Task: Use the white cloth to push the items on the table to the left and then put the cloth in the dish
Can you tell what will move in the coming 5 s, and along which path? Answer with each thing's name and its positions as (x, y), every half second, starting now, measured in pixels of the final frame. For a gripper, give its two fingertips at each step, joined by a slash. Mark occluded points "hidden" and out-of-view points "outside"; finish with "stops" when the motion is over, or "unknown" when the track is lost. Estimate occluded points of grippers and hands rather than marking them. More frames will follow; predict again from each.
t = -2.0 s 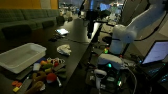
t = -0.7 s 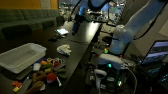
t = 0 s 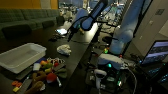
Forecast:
white cloth: (64, 50) (64, 50) (64, 50) (64, 50) (64, 50) (64, 51) (62, 55) (60, 58) (59, 60) (59, 60) (65, 56)
red plush radish with green leaves: (56, 76) (56, 76) (56, 76) (56, 76) (56, 76) (56, 76) (56, 76) (56, 77) (57, 79) (57, 81) (57, 81)
green toy pear: (48, 66) (48, 66) (48, 66) (48, 66) (48, 66) (48, 66) (47, 66) (46, 67) (45, 68) (44, 68) (44, 68)
small red toy fruit: (56, 64) (56, 64) (56, 64) (56, 64) (56, 64) (56, 64) (56, 65) (55, 68) (54, 71) (53, 73) (54, 70)
white cord: (56, 62) (56, 62) (56, 62) (56, 62) (56, 62) (56, 62) (54, 62) (54, 64) (54, 66) (55, 67) (57, 64)
white marker: (59, 82) (59, 82) (59, 82) (59, 82) (59, 82) (59, 82) (59, 82) (59, 83) (60, 85) (61, 86) (61, 86)
dark rectangular block: (59, 67) (59, 67) (59, 67) (59, 67) (59, 67) (59, 67) (59, 68) (60, 69) (61, 71) (62, 73) (62, 73)
gripper: (70, 38)/(68, 41) (70, 43)/(69, 48) (65, 47)/(64, 52) (64, 48)/(62, 52) (65, 50)/(63, 53) (64, 54)/(64, 55) (61, 58)/(61, 58) (58, 66)/(58, 66) (56, 70)/(56, 70) (59, 63)/(59, 63) (65, 58)/(65, 58)

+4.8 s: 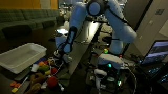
white cloth: (63, 56) (69, 56) (73, 62) (69, 71) (65, 79) (57, 85) (47, 89) (47, 85) (51, 78) (56, 69) (62, 60)
brown plush toy: (36, 83) (36, 83) (36, 83) (35, 83) (33, 84) (28, 85) (21, 86) (20, 86) stops
red plush radish with green leaves: (57, 81) (57, 81) (57, 81) (48, 87) (41, 92) hidden hidden hidden hidden hidden hidden
green toy pear: (44, 68) (44, 68) (44, 68) (44, 68) (43, 68) (41, 69) hidden hidden (40, 72) (39, 72) (39, 73)
small yellow tub: (48, 73) (49, 72) (49, 72) (49, 72) (47, 73) (41, 76) hidden hidden (34, 81) stops
small red toy fruit: (54, 71) (54, 69) (55, 70) (54, 70) (52, 70) hidden hidden hidden (37, 86) stops
white cord: (55, 65) (58, 63) (60, 65) (57, 73) (54, 80) (43, 85) (32, 90) (30, 91) (31, 90) stops
dark rectangular block: (62, 73) (62, 73) (62, 73) (55, 80) (49, 87) hidden hidden hidden hidden hidden hidden
orange discs: (15, 84) (15, 84) (15, 84) (14, 84) (13, 84) (10, 83) (7, 81) stops
gripper: (63, 59)/(62, 59) (69, 58)/(69, 58) (73, 64)/(73, 64) (71, 73)/(71, 73) (63, 81)/(63, 81) (54, 88)/(54, 89) outside outside (48, 81)/(48, 81) (59, 65)/(59, 65) (63, 55)/(63, 55)

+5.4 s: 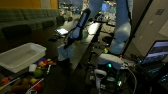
white cloth: (66, 52) (62, 55) (57, 58) (53, 60) (48, 63) (40, 69) (31, 77) (25, 81) (25, 78) (34, 72) (47, 65)
small white cup: (33, 68) (33, 68) (33, 68) (33, 68) (29, 71) (16, 77) hidden hidden hidden hidden hidden
green toy pear: (38, 73) (39, 73) (39, 72) (40, 72) (39, 74) (37, 78) (35, 83) (32, 87) stops
orange toy peach: (42, 64) (42, 64) (42, 64) (41, 64) (37, 67) (26, 74) (14, 82) (6, 88) (4, 89) stops
small yellow tub: (34, 82) (34, 82) (34, 82) (34, 82) (34, 82) (32, 84) hidden hidden hidden hidden hidden
small red toy fruit: (38, 87) (38, 87) (38, 87) (38, 87) (38, 87) (37, 87) (37, 90) (38, 92) stops
blue sponge: (40, 61) (40, 61) (40, 61) (39, 62) (35, 64) (27, 70) (15, 76) (7, 79) (6, 79) (11, 77) (11, 77)
green-capped marker: (49, 70) (49, 70) (49, 70) (49, 70) (48, 72) (46, 78) (44, 85) (44, 88) stops
gripper: (66, 49)/(66, 49) (66, 53)/(66, 53) (55, 57)/(55, 57) (50, 58)/(50, 58) (44, 62)/(44, 62) (36, 70)/(36, 70) (28, 80)/(28, 80) (18, 88)/(18, 88) (19, 80)/(19, 80) (36, 66)/(36, 66) (51, 58)/(51, 58)

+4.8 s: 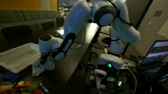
white cloth: (43, 67) (53, 62) (56, 67) (52, 73) (44, 79) (37, 90) hidden (33, 90) (40, 80) (41, 66) (32, 50)
orange toy peach: (3, 89) (3, 89) (3, 89) (3, 89) (3, 89) (2, 86) (3, 84) stops
gripper: (45, 60)/(45, 60) (57, 57)/(57, 57) (58, 67)/(58, 67) (52, 77)/(52, 77) (41, 83)/(41, 83) outside outside (25, 91)/(25, 91) (37, 78)/(37, 78) (41, 63)/(41, 63) (29, 43)/(29, 43)

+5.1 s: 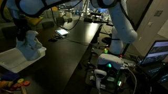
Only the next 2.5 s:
white cloth: (29, 45) (22, 46) (20, 47) (23, 53) (25, 56) (25, 56)
gripper: (27, 40)/(27, 40) (18, 38)/(18, 39) (20, 39)/(18, 41) (21, 34)/(13, 39) (21, 34)/(11, 38) (32, 38)/(23, 42)

